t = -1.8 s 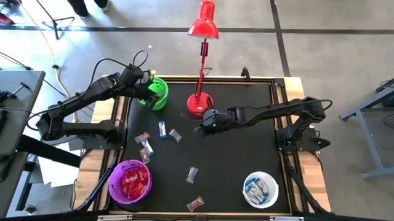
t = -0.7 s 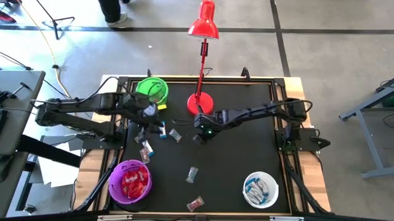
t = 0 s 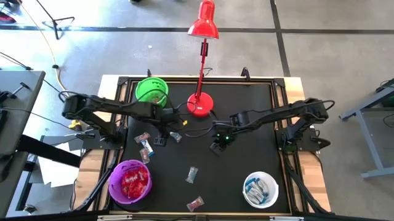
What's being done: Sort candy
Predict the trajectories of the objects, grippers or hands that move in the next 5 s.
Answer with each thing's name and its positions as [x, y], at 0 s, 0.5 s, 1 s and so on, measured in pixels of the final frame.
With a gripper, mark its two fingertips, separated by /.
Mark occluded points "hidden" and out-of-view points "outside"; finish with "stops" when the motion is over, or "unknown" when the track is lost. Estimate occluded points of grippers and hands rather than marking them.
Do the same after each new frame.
grey wrapped candy: [175, 135] [175, 135] hidden hidden hidden hidden hidden hidden hidden hidden [154, 96]
left gripper: [172, 134]/[174, 123] [174, 138]/[178, 130] [175, 136]/[177, 133] [176, 134]/[177, 131] [174, 126]/[175, 123] [157, 104]/[156, 102] [151, 92]/[149, 90] [153, 90]/[147, 85] [157, 101]/[151, 93] [162, 120]/[160, 110] [164, 142]/[167, 132]
right gripper: [213, 141]/[211, 134] [219, 141]/[217, 134] [219, 141]/[217, 134] [219, 141]/[217, 134] [219, 140]/[217, 134] [217, 135]/[215, 129] [214, 126]/[213, 120] [214, 122]/[212, 115] [214, 123]/[212, 117] [215, 133]/[214, 127] [221, 152]/[218, 147]

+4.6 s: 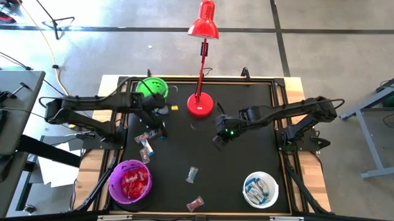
left gripper: [163, 124]/[163, 114] [164, 146]/[168, 136] [155, 163]/[163, 156] [154, 172]/[164, 166] [158, 173]/[170, 168] [163, 174]/[174, 167] [170, 174]/[179, 166] [181, 173]/[188, 165] [187, 176]/[194, 168] [188, 176]/[196, 171] [188, 176]/[196, 172]
right gripper: [216, 136]/[214, 130] [222, 157]/[219, 151] [219, 176]/[216, 171] [217, 180]/[213, 175] [209, 174]/[206, 168] [213, 171]/[209, 165] [221, 173]/[217, 167] [225, 177]/[221, 172] stops

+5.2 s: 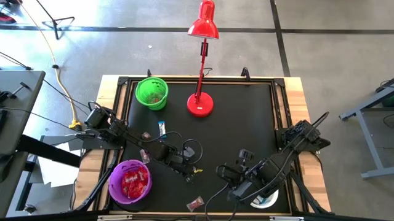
left gripper: [188, 176]/[196, 172] [187, 176]/[196, 173] [187, 175]/[196, 175] [190, 176]/[196, 176] [192, 176]/[195, 176] [192, 175]/[195, 174] [188, 167]/[190, 165] [166, 142]/[167, 140] [148, 114]/[148, 111] [149, 95]/[145, 91] [157, 104]/[153, 96]
right gripper: [224, 175]/[220, 170] [222, 174]/[218, 169] [220, 172]/[217, 167] [220, 172]/[217, 167] [220, 172]/[217, 167] [220, 172]/[217, 167] [220, 171]/[216, 166] [217, 169]/[214, 164] [216, 167]/[213, 162] stops

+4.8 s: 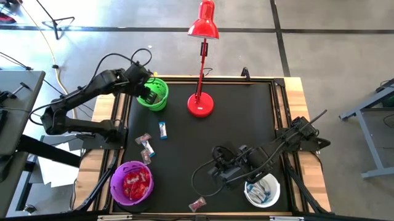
left gripper: [155, 91]/[148, 85] [160, 122]/[160, 113] [170, 154]/[176, 145] [182, 179]/[189, 171] [186, 187]/[193, 180] [190, 196]/[197, 188] [193, 201]/[201, 193] [195, 206]/[203, 198] [195, 204]/[201, 199] [196, 203]/[200, 199] [197, 202]/[200, 198]

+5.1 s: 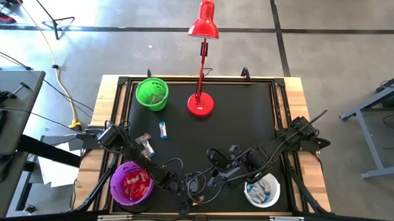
pink wrapped candy: [199, 201] [199, 198] [187, 177] [161, 146] [151, 120] hidden hidden hidden hidden [155, 99] [155, 99]
left gripper: [198, 201]/[200, 198] [198, 198]/[200, 195] [186, 179]/[188, 176] [160, 147]/[163, 145] [150, 122]/[151, 118] [152, 98]/[151, 96] [156, 92]/[155, 90] [159, 91]/[154, 86] [157, 99]/[152, 91] [148, 123]/[148, 113] [145, 136]/[147, 126]

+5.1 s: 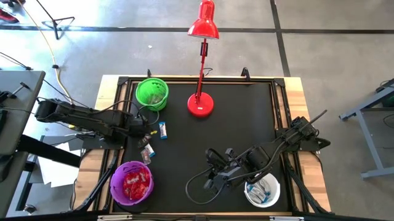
left gripper: [144, 138]/[147, 128] [143, 142]/[146, 132] [143, 143]/[146, 133] [143, 142]/[146, 134] [144, 142]/[147, 136] [146, 141]/[147, 138] [147, 139]/[148, 136] [147, 133]/[148, 130] [150, 115]/[150, 112] [152, 91]/[150, 89] [152, 90]/[150, 87]

